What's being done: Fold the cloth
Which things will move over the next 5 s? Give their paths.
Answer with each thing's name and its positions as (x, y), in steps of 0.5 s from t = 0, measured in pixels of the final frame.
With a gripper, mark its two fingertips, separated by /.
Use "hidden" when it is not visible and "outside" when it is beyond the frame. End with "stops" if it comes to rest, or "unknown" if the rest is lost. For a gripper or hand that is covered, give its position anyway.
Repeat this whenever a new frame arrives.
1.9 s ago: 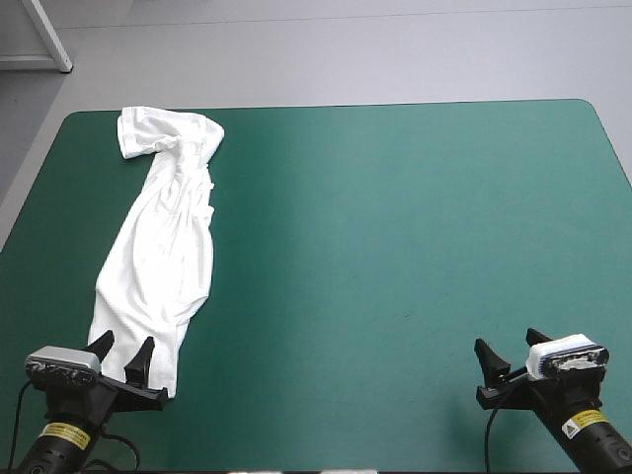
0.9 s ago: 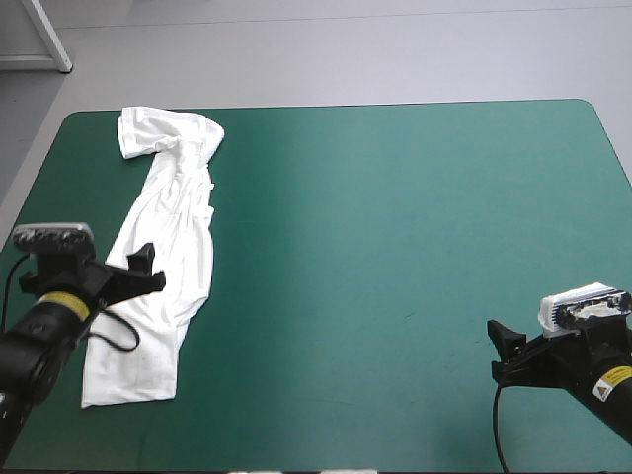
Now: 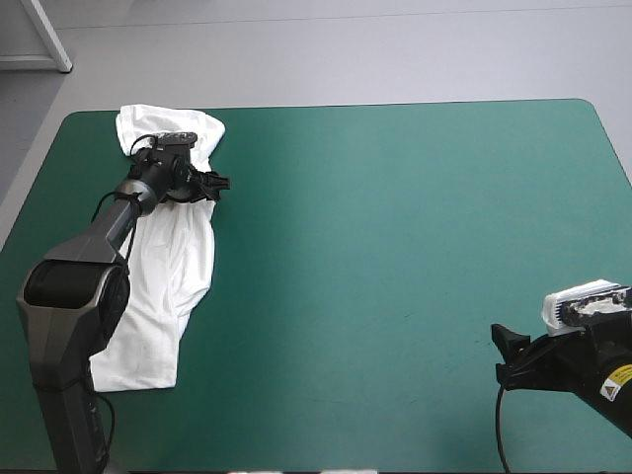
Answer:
white T-shirt: (161, 249) (199, 237) (310, 245) (365, 250) (365, 251) (365, 251) (367, 250) (369, 249) (369, 244) (368, 235) (347, 218)
left gripper: (190, 185)/(197, 185) (234, 188)/(239, 191) (356, 241)/(356, 247) (398, 238)/(407, 255) (280, 238)/(305, 251) (198, 267)/(228, 268) (217, 269)/(233, 269) (228, 265)/(234, 266) (218, 243)/(224, 244) (198, 201)/(204, 202) (87, 178)/(89, 179)
right gripper: (494, 326)/(552, 315) (495, 316)/(555, 308) (507, 308)/(570, 300) (518, 302)/(581, 296) (511, 293)/(569, 289) (501, 289)/(554, 286) (494, 269)/(543, 266) (487, 235)/(522, 233) (493, 208)/(514, 207) (510, 175)/(517, 175) (579, 153)/(581, 153)

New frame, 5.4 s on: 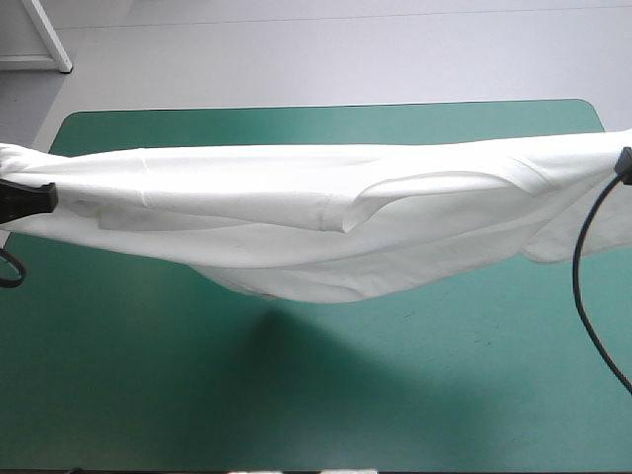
white T-shirt: (331, 205) (351, 224) (371, 243) (362, 246) (353, 248) (344, 251) (344, 251) (344, 251) (344, 251) (342, 248) (311, 201)
left gripper: (0, 163)/(0, 164) (106, 168)/(109, 169) (209, 173)/(215, 175) (189, 170)/(203, 173) (170, 167)/(191, 172) (150, 164)/(180, 171) (171, 178)/(200, 182) (192, 191)/(219, 194) (199, 193)/(216, 195) (204, 191)/(210, 192) (161, 110)/(167, 111)
right gripper: (630, 138)/(630, 138) (576, 128)/(579, 128) (520, 119)/(526, 119) (497, 142)/(514, 141) (474, 166)/(502, 164) (450, 190)/(489, 187) (378, 278)/(408, 265) (307, 363)/(329, 342) (293, 359)/(307, 346) (284, 349)/(289, 344) (350, 223)/(356, 219)

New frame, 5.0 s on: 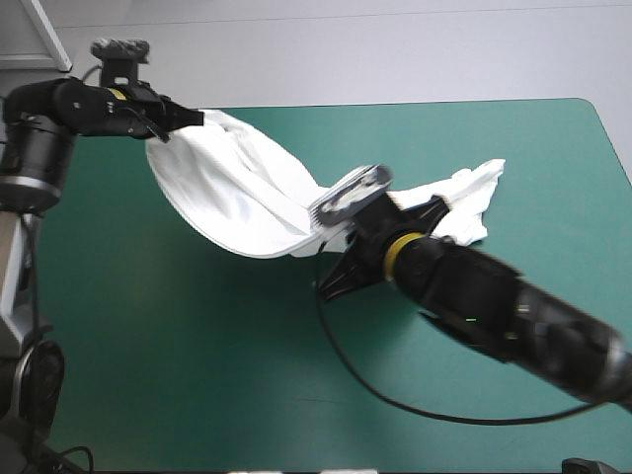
white T-shirt: (311, 200) (298, 209) (285, 217) (272, 225) (280, 232) (289, 239) (292, 242) (292, 242) (292, 242) (293, 241) (290, 218)
left gripper: (162, 111)/(168, 112) (121, 86)/(127, 88) (81, 62)/(87, 64) (40, 38)/(47, 40) (84, 64)/(101, 67) (129, 90)/(156, 95) (122, 156)/(154, 161) (109, 230)/(138, 237) (137, 255)/(152, 261) (148, 259)/(154, 261) (137, 225)/(143, 227)
right gripper: (350, 224)/(355, 220) (374, 156)/(380, 152) (398, 87)/(405, 84) (422, 18)/(430, 16) (422, 44)/(441, 41) (421, 70)/(452, 67) (410, 150)/(445, 146) (389, 278)/(421, 271) (379, 359)/(407, 351) (381, 366)/(396, 361) (392, 294)/(399, 292)

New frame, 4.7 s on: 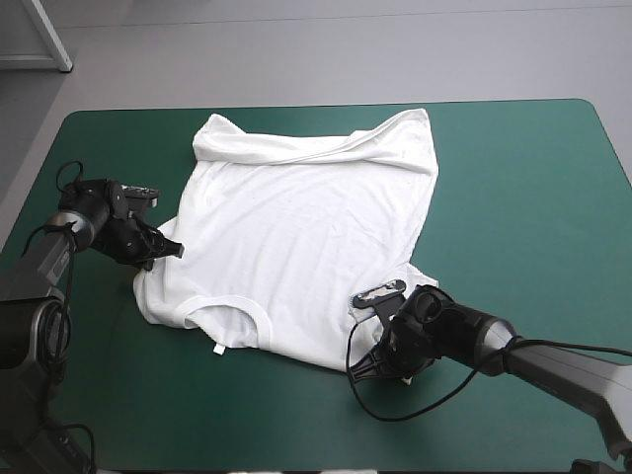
white T-shirt: (293, 241) (287, 199) (273, 158) (290, 154) (271, 211) (278, 227) (291, 237) (293, 242) stops
left gripper: (149, 260)/(155, 262) (127, 194)/(133, 196) (54, 100)/(61, 102) (11, 23)/(13, 23) (0, 14)/(5, 16) (81, 58)/(87, 60) (152, 95)/(158, 97) (132, 104)/(156, 103) (120, 205)/(152, 208) (127, 315)/(156, 322) (136, 338)/(163, 343)
right gripper: (381, 361)/(387, 359) (402, 237)/(409, 235) (473, 97)/(481, 95) (591, 22)/(597, 21) (492, 9)/(499, 7) (412, 38)/(418, 36) (387, 87)/(393, 86) (405, 87)/(433, 84) (424, 133)/(460, 128) (440, 240)/(472, 234) (444, 300)/(474, 294)

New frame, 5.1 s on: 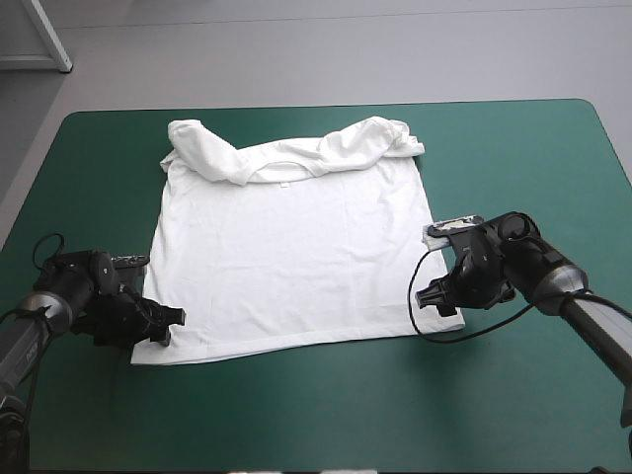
white T-shirt: (293, 243) (293, 243) (289, 214) (285, 185) (281, 161) (281, 163) (280, 164) (291, 121) (308, 141) (310, 192) (320, 250)
left gripper: (138, 337)/(165, 342) (151, 336)/(157, 338) (122, 264)/(129, 266) (93, 190)/(100, 192) (60, 112)/(66, 114) (10, 19)/(11, 20) (17, 0)/(20, 1) (89, 31)/(96, 32) (166, 126)/(172, 128) (167, 249)/(173, 251) (145, 338)/(156, 341)
right gripper: (444, 311)/(474, 305) (434, 308)/(462, 303) (447, 242)/(468, 238) (461, 174)/(474, 172) (493, 103)/(499, 102) (608, 18)/(609, 18) (523, 0)/(531, 0) (448, 29)/(454, 29) (417, 111)/(423, 110) (438, 234)/(444, 233) (477, 344)/(490, 340)

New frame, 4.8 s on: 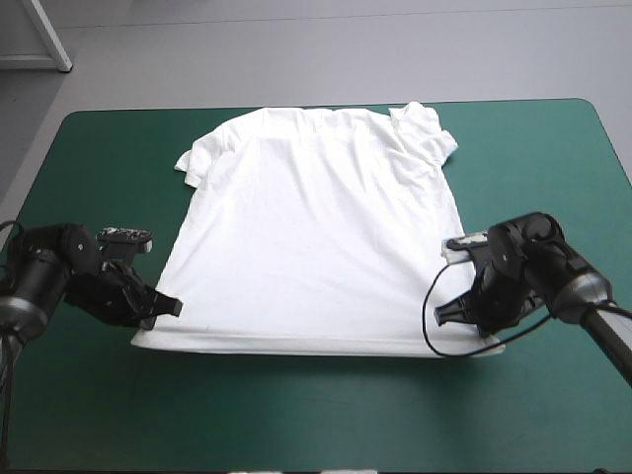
white T-shirt: (318, 240) (323, 266) (325, 276) (325, 276) (325, 276) (325, 276) (325, 276) (323, 276) (319, 250) (316, 177) (310, 134)
left gripper: (146, 323)/(152, 325) (142, 361)/(162, 366) (148, 327)/(174, 333) (160, 246)/(188, 252) (175, 237)/(194, 242) (190, 229)/(201, 232) (199, 224)/(205, 226) (199, 224)/(205, 226) (188, 181)/(193, 183) (145, 96)/(151, 98) (129, 39)/(135, 41)
right gripper: (481, 331)/(487, 329) (470, 363)/(495, 358) (462, 360)/(495, 354) (456, 333)/(490, 328) (449, 291)/(480, 287) (441, 249)/(470, 245) (437, 221)/(460, 217) (439, 216)/(450, 214) (450, 179)/(456, 178) (482, 105)/(487, 104) (476, 43)/(482, 42)

